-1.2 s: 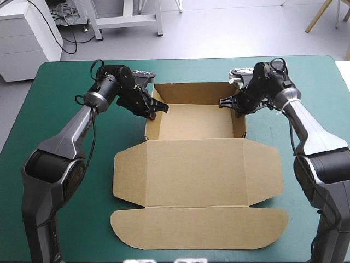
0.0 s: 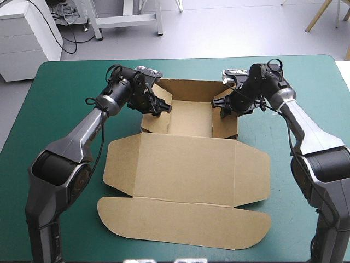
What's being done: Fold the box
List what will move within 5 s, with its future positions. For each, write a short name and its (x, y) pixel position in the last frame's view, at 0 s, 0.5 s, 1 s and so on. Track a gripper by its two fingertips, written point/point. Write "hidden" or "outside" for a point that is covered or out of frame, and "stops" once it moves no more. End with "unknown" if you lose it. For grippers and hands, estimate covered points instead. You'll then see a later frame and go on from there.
brown cardboard box: (187, 167) (188, 166) (188, 166) (188, 166) (188, 166) (188, 166) (206, 166) (259, 160) (275, 160) (283, 160) (290, 161)
left gripper: (159, 116)/(156, 114) (144, 102)/(148, 87) (118, 87)/(107, 77) (94, 143)/(68, 132) (70, 176)/(43, 166) (69, 178)/(41, 166) (69, 178)/(40, 167) (69, 178)/(40, 167) (67, 177)/(38, 166) (65, 176)/(36, 165) (62, 174)/(33, 164)
right gripper: (222, 118)/(225, 116) (225, 113)/(228, 109) (229, 106)/(232, 101) (230, 104)/(233, 99) (223, 105)/(227, 100) (226, 116)/(229, 113) (240, 114)/(242, 112) (301, 109)/(303, 107) (317, 109)/(320, 106) (324, 109)/(327, 105) (326, 112)/(330, 107)

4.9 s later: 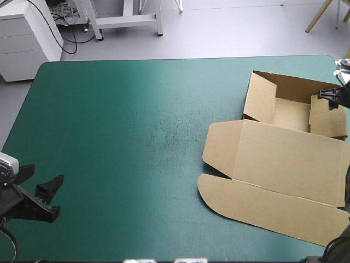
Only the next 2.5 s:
left gripper: (63, 175)/(34, 164) (59, 172)/(30, 162) (55, 169)/(25, 159) (51, 166)/(21, 157) (64, 175)/(37, 165) (79, 193)/(55, 183)
right gripper: (330, 110)/(333, 105) (313, 122)/(321, 116) (297, 134)/(310, 128) (281, 147)/(298, 140) (285, 187)/(297, 181) (279, 197)/(286, 194)

